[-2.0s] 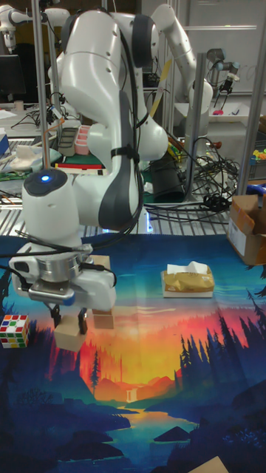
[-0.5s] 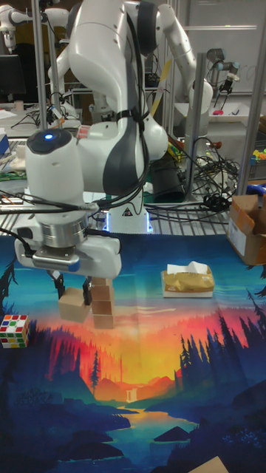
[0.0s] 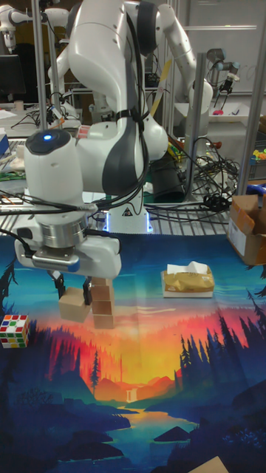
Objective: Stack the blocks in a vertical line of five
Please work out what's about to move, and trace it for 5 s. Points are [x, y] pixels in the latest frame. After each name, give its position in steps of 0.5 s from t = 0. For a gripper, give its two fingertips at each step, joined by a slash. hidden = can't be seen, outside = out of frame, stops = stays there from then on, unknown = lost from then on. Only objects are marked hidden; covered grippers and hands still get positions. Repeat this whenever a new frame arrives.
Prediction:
light wooden block: [75, 305] [74, 305] [74, 306] [73, 303] [72, 297] [71, 291] [75, 281] [84, 264] [93, 248] stops
robot gripper: [62, 298]/[88, 304] [61, 299]/[87, 304] [60, 299]/[87, 305] [60, 297]/[86, 302] [59, 291]/[86, 296] [58, 285]/[85, 289] [61, 275]/[88, 279] [71, 259]/[97, 262] [80, 243]/[106, 245] stops

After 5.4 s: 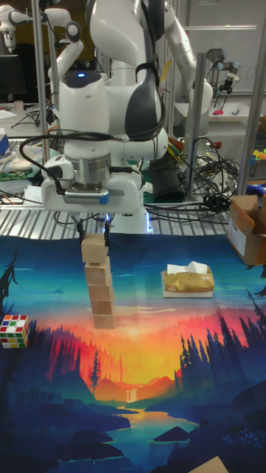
robot gripper: [82, 244]/[107, 246] [83, 246]/[107, 247] [83, 247]/[108, 248] [83, 248]/[108, 249] [83, 248]/[108, 249] [83, 248]/[108, 249] [83, 248]/[108, 249] [83, 248]/[108, 249] [83, 248]/[108, 249] [80, 247]/[111, 250] [76, 247]/[116, 250]

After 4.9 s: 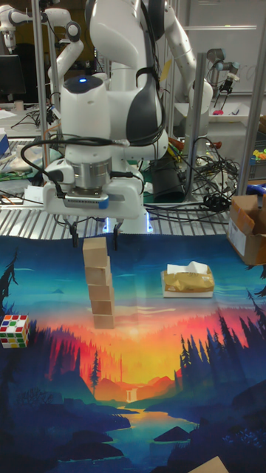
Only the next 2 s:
robot gripper: [76, 247]/[116, 250] [75, 242]/[115, 245] [74, 235]/[115, 238] [75, 230]/[116, 233] [77, 227]/[119, 229]

